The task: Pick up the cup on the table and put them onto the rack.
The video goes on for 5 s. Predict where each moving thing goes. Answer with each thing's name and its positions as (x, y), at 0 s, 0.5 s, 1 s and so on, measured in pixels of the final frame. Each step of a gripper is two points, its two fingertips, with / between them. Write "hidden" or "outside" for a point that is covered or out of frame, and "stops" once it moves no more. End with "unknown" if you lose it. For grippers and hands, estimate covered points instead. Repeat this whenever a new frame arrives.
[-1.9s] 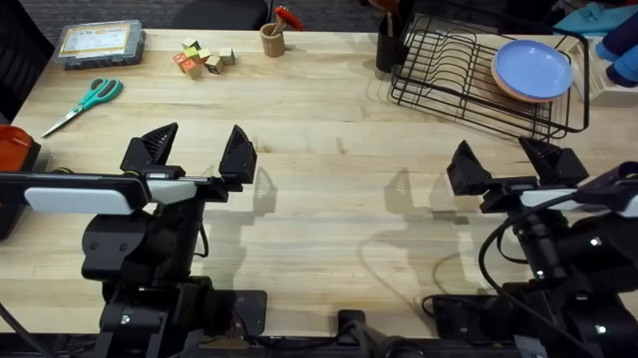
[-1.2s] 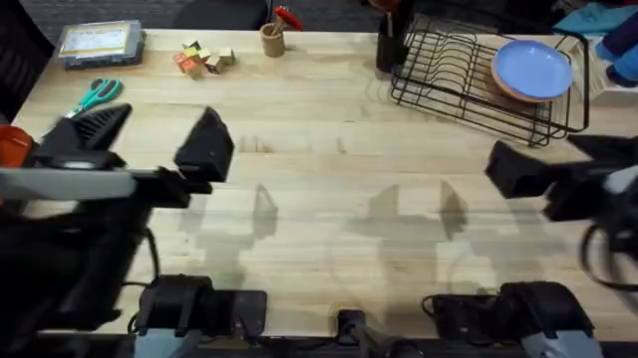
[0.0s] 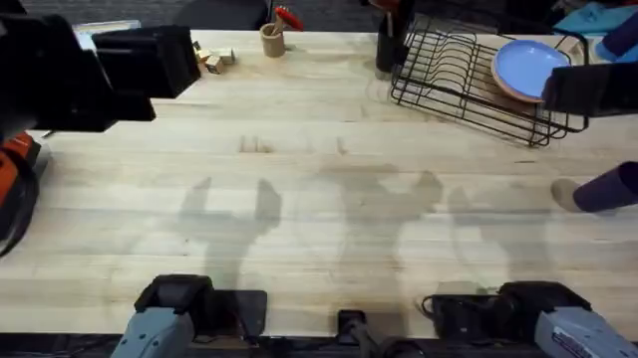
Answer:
robot's right gripper: (554, 79)/outside (554, 78)/outside (562, 78)/outside (613, 78)/outside outside outside outside (636, 123)/outside outside outside outside

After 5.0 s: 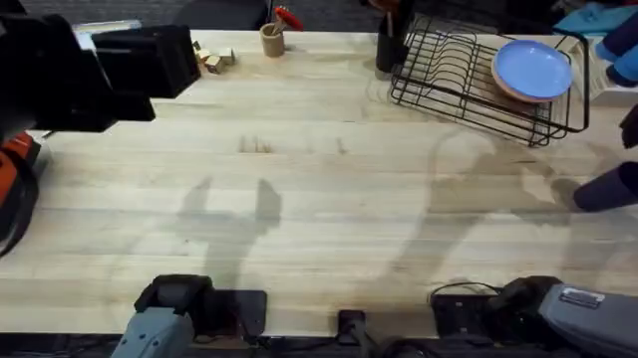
dark purple cup: (613, 188) (613, 188) (613, 188) (613, 188) (613, 188) (613, 188) (613, 188) (613, 188) (605, 187) (614, 182) (630, 159)
robot's right gripper: outside (613, 140)/outside (593, 140)/outside (583, 145)/outside (570, 151)/(626, 177) (570, 151)/(625, 177) (570, 151)/(625, 177) (571, 159)/(612, 177) (590, 168)/(592, 169) (620, 162)/(620, 162) outside

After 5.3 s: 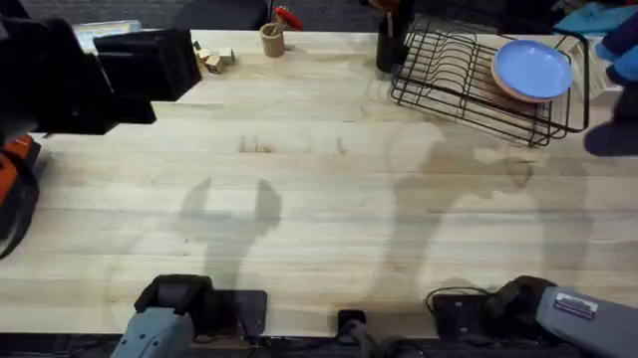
dark purple cup: (623, 135) (586, 72) (511, 40) (480, 47) (449, 55) (427, 58) (418, 64) (415, 68) stops
robot's right gripper: (627, 116)/(627, 116) (582, 52)/(582, 52) (494, 30)/(494, 30) (463, 27)/(463, 27) (432, 44)/(432, 44) (413, 55)/(413, 55) (410, 55)/(411, 55) (406, 63)/(406, 63) (402, 66)/(411, 62) stops

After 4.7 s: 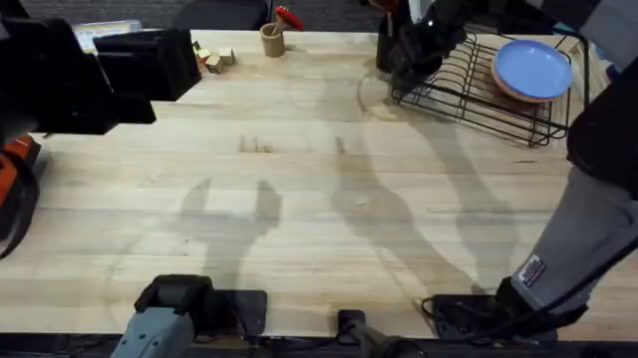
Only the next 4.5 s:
robot's right gripper: (401, 67)/(414, 62) (402, 67)/(413, 63) (402, 67)/(413, 62) (403, 66)/(413, 61) (404, 63)/(416, 58) (398, 55)/(412, 49) (402, 46)/(424, 35) (417, 22)/outside (456, 22)/outside (489, 83)/(564, 41)

